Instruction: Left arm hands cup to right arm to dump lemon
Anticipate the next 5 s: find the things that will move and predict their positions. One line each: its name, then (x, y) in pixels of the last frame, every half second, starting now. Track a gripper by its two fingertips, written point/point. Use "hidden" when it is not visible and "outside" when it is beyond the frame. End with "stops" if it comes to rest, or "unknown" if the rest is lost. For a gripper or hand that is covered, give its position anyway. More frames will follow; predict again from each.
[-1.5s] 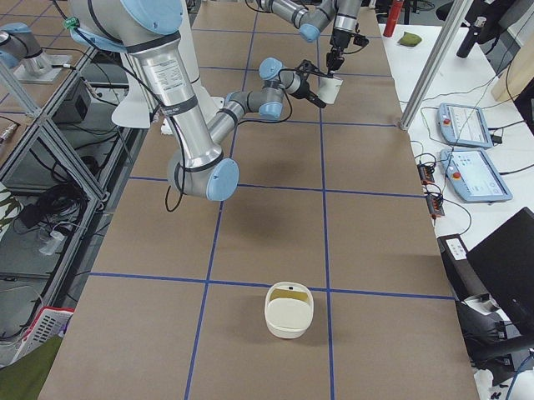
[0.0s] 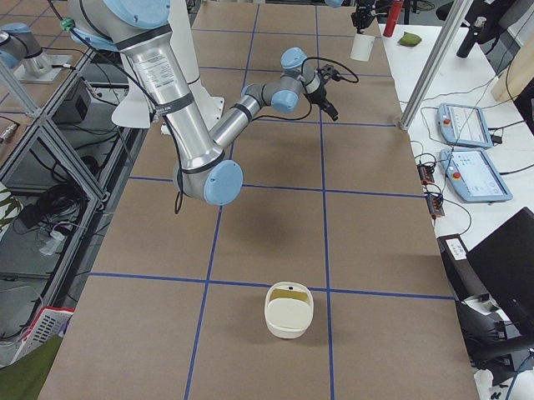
white mug: (362, 47) (347, 41) (326, 35) (305, 29) (294, 31) (293, 36) (293, 41) stops
robot's left gripper: (358, 41)/(359, 41) (351, 39)/(351, 39) (327, 32)/(327, 32) (306, 20)/(306, 21) (294, 22)/(294, 23) (292, 29)/(292, 30) (293, 33)/(293, 33) (294, 34)/(294, 35) (300, 19)/(299, 27) (306, 1)/(306, 9) outside/(305, 6)
robot's right gripper: (324, 109)/(336, 120) (334, 121)/(346, 136) (337, 135)/(347, 151) (319, 154)/(329, 172) (305, 179)/(314, 202) (297, 191)/(306, 215) (295, 194)/(303, 218) (295, 194)/(304, 218) (294, 201)/(302, 226) (287, 215)/(291, 242) (282, 221)/(284, 249)

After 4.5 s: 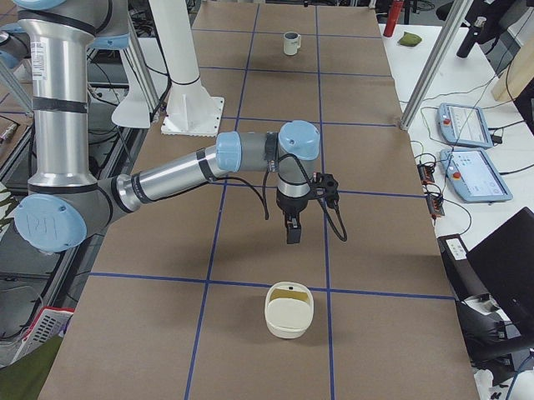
robot's right gripper: (287, 215)/(291, 242) (281, 221)/(284, 249) (273, 228)/(274, 256) (271, 237)/(273, 266) (276, 241)/(278, 270) stops

